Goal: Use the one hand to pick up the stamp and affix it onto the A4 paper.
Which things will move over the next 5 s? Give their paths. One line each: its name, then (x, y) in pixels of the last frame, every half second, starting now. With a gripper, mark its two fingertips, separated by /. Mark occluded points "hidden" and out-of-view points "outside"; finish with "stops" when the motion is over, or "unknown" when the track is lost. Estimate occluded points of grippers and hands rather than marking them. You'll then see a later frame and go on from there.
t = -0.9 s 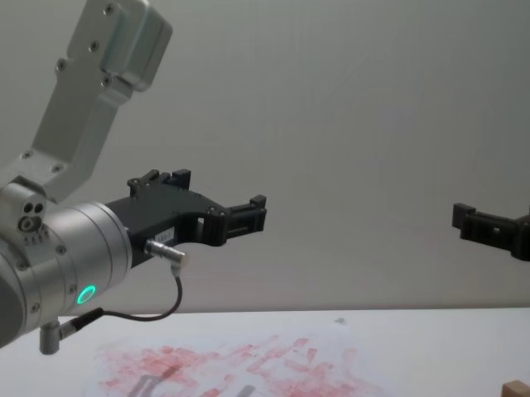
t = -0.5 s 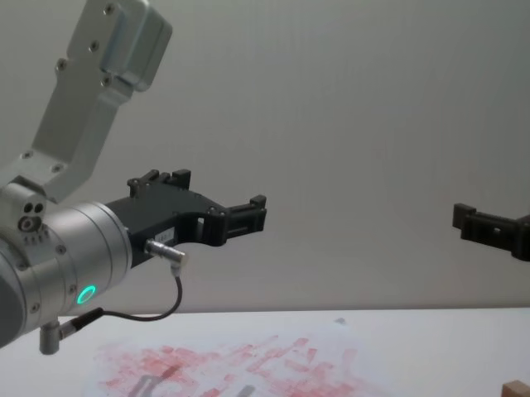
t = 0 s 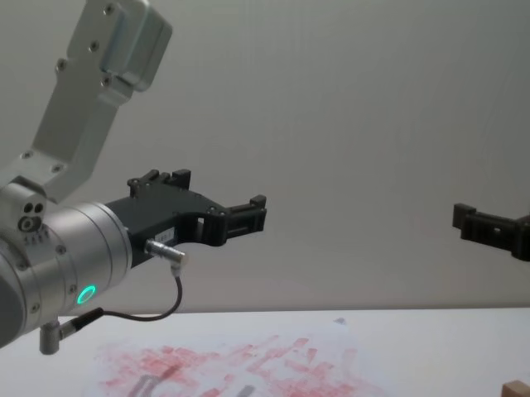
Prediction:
wooden stamp: (519, 395) (519, 395) (519, 395) (519, 395) (519, 395) (519, 395) (519, 395) (519, 392) (497, 350) (420, 288) (372, 314)
robot's right gripper: (460, 205)/outside (460, 205)/outside (485, 232)/outside (510, 310)/outside (513, 387)/outside outside outside outside (504, 346)/(519, 341) (419, 261)/(433, 257) (362, 280)/(375, 275)

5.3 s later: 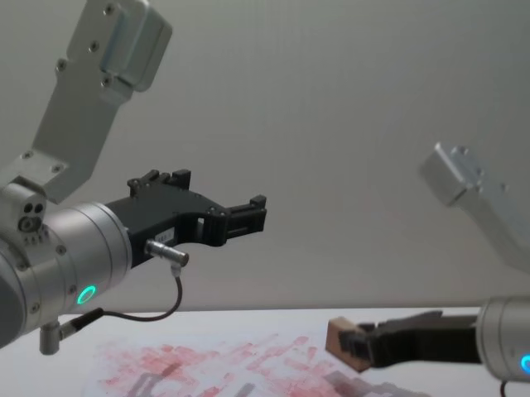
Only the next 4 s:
wooden stamp: (349, 344) (336, 372) (343, 333) (378, 253) (469, 274) (517, 334) (525, 365) (524, 386) (524, 393)
robot's right gripper: (346, 327)/(359, 322) (333, 359)/(345, 354) (331, 322)/(344, 316) (376, 232)/(390, 228) (471, 250)/(487, 248) (528, 324)/outside outside outside (518, 391)/outside

